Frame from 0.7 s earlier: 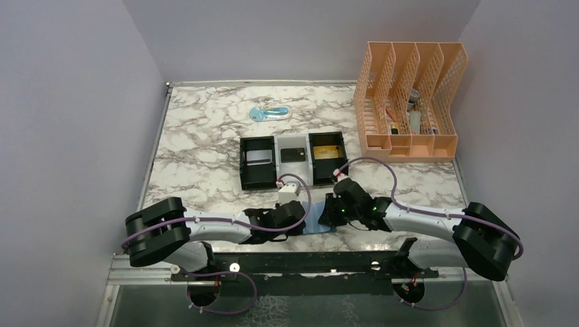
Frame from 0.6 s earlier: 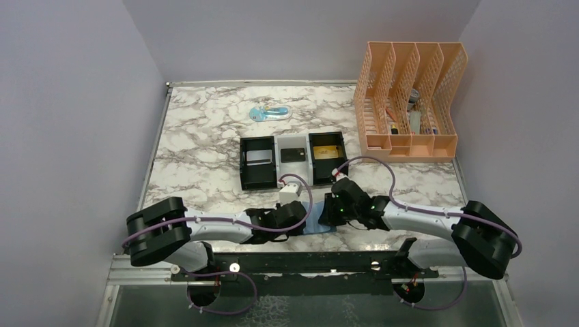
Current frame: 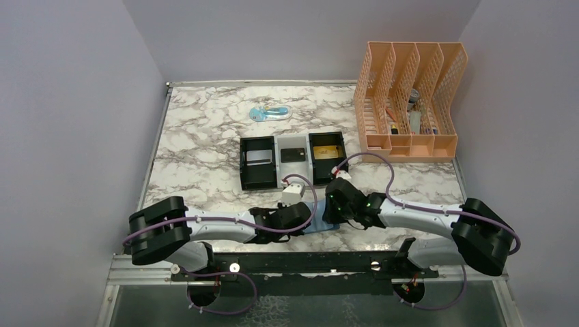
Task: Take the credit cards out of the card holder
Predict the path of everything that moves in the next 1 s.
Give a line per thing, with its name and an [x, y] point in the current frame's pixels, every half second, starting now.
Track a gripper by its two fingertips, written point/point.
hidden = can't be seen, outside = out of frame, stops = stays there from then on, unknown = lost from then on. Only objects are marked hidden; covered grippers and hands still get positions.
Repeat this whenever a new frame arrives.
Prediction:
robot's left gripper: [302, 223]/[303, 223] [287, 221]/[301, 224] [272, 196]/[298, 204]
robot's right gripper: [325, 216]/[328, 216] [329, 214]/[339, 214] [332, 185]/[349, 183]

